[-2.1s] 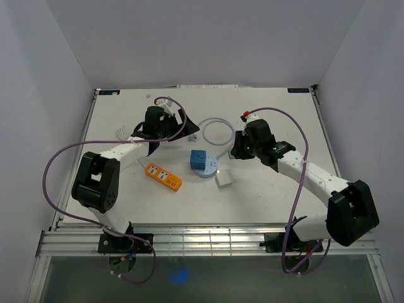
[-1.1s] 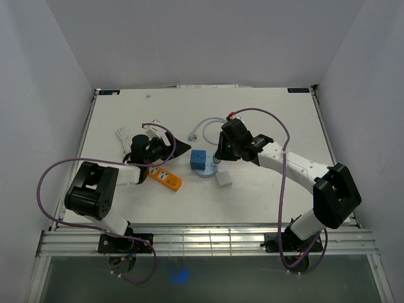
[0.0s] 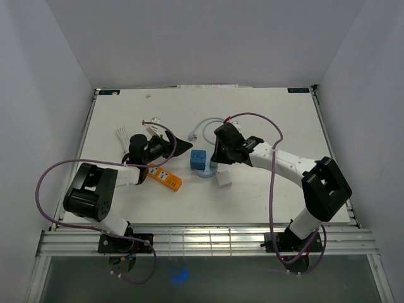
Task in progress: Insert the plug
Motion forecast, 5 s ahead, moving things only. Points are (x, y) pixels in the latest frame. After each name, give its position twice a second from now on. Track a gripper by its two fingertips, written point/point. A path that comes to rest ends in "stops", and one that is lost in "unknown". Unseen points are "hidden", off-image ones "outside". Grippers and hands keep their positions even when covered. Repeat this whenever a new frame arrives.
green plug: (214, 162) (212, 161) (211, 161) (210, 161) (209, 159) stops
robot's left gripper: (183, 146)/(192, 144) (184, 146)/(193, 145) (184, 146)/(193, 145) (186, 147)/(192, 146) (186, 149)/(193, 148) (187, 151)/(194, 150) (188, 152)/(194, 150) stops
robot's right gripper: (213, 159)/(218, 160) (212, 159)/(217, 160) (210, 157)/(215, 158) (210, 157)/(215, 157) (208, 156)/(213, 156) (205, 155)/(210, 155) (205, 156)/(210, 155) (205, 157)/(209, 156) (204, 155)/(209, 154) (204, 160)/(212, 158) (204, 162)/(214, 159)

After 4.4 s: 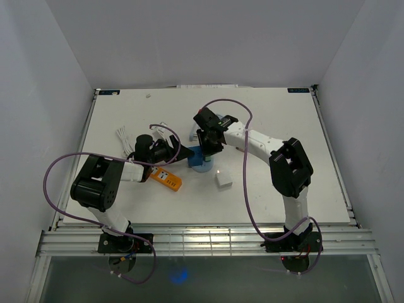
green plug: (208, 157) (208, 157) (206, 157) hidden hidden hidden (189, 137) stops
blue cube adapter: (195, 156) (194, 157) (194, 157) (194, 157) (194, 157) (186, 145) (178, 132) stops
round light blue socket: (203, 161) (202, 162) (202, 162) (202, 162) (202, 162) (194, 153) (186, 142) stops
robot's left gripper: (187, 154)/(194, 152) (187, 154)/(194, 152) (186, 155)/(194, 153) (174, 142)/(186, 141) (166, 144)/(179, 141) (164, 144)/(178, 141) (160, 146)/(174, 141) (162, 146)/(175, 142) (164, 146)/(177, 142) stops
robot's right gripper: (204, 156)/(210, 154) (203, 161)/(214, 159) (210, 165)/(220, 162) (209, 176)/(218, 172) (203, 175)/(212, 171) (193, 159)/(202, 156) (198, 137)/(212, 133) (235, 147)/(251, 143) (240, 155)/(255, 150) (236, 146)/(250, 138) (235, 145)/(248, 137)

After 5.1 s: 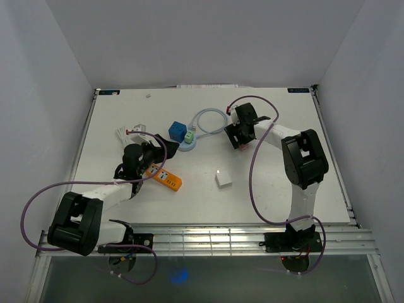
pink plug: (242, 147) hidden hidden (210, 152) (205, 157) (203, 159) (203, 158) hidden (198, 154) (196, 145) (198, 144)
robot's left gripper: (165, 147)/(178, 144) (166, 148)/(179, 145) (173, 149)/(186, 146) (194, 153)/(203, 151) (199, 155)/(205, 151) (204, 155)/(206, 154) (205, 155)/(207, 154) (199, 155)/(201, 154) (194, 145)/(195, 146) (191, 138)/(192, 138) (194, 138)/(195, 139)
robot's right gripper: (235, 145)/(248, 138) (236, 151)/(247, 145) (236, 150)/(243, 147) (212, 158)/(218, 152) (205, 164)/(210, 157) (205, 164)/(209, 157) (204, 165)/(212, 155) (202, 168)/(213, 153) (202, 160)/(210, 153) (201, 149)/(203, 146) (200, 148)/(201, 146)

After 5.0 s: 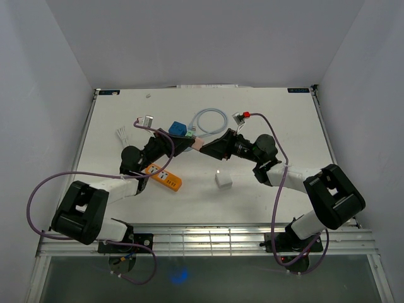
pink plug: (198, 144) (199, 146) (199, 148) (199, 149) (201, 150) (203, 151) (203, 153) (206, 151) (209, 164) (204, 170) (202, 173)
orange power strip: (163, 177) (163, 177) (163, 177) (163, 177) (163, 177) (163, 177) (163, 177) (174, 176) (197, 187) (201, 189) (201, 189)
robot's left gripper: (193, 138)/(194, 139) (196, 141)/(197, 142) (196, 142)/(197, 143) (170, 135)/(180, 132) (146, 151)/(159, 138) (132, 169)/(143, 155) (135, 167)/(142, 158) (155, 162)/(155, 162) (185, 167)/(185, 167) (175, 164)/(184, 157) (169, 169)/(177, 163)
robot's right gripper: (200, 148)/(201, 146) (200, 147)/(201, 146) (199, 147)/(199, 147) (200, 149)/(200, 148) (198, 147)/(201, 145) (203, 153)/(207, 150) (203, 153)/(207, 151) (207, 153)/(211, 150) (207, 165)/(211, 162) (202, 171)/(207, 168) (200, 175)/(205, 172)

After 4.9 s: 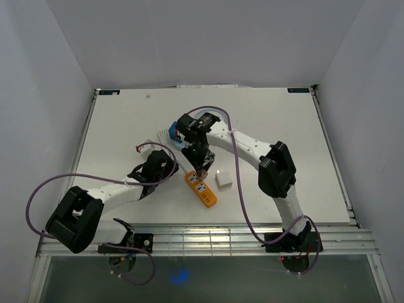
robot's left gripper: (169, 169)/(177, 163) (171, 168)/(177, 164) (172, 168)/(178, 164) (178, 168)/(184, 165) (181, 169)/(186, 166) (180, 170)/(186, 167) (180, 170)/(186, 167) (180, 170)/(185, 167) (177, 170)/(183, 167) stops

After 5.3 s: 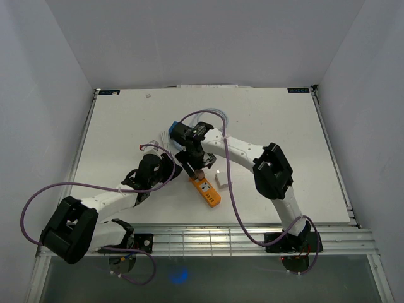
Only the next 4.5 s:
white charger plug: (223, 180) (223, 180) (223, 180) (223, 180) (223, 180) hidden (218, 172) (214, 169) hidden hidden
robot's left gripper: (175, 170)/(181, 167) (175, 169)/(181, 166) (174, 165)/(186, 161) (174, 165)/(186, 161) (174, 165)/(186, 161) (176, 164)/(189, 161) (193, 154)/(205, 152) (201, 158)/(214, 155) (208, 163)/(219, 159) (214, 163)/(219, 161)
robot's right gripper: (195, 177)/(208, 168) (209, 180)/(224, 171) (221, 183)/(238, 175) (217, 180)/(233, 174) (219, 183)/(234, 179) (220, 181)/(231, 177) (216, 174)/(226, 168) (213, 173)/(223, 166) (211, 168)/(221, 161) (210, 168)/(221, 161)

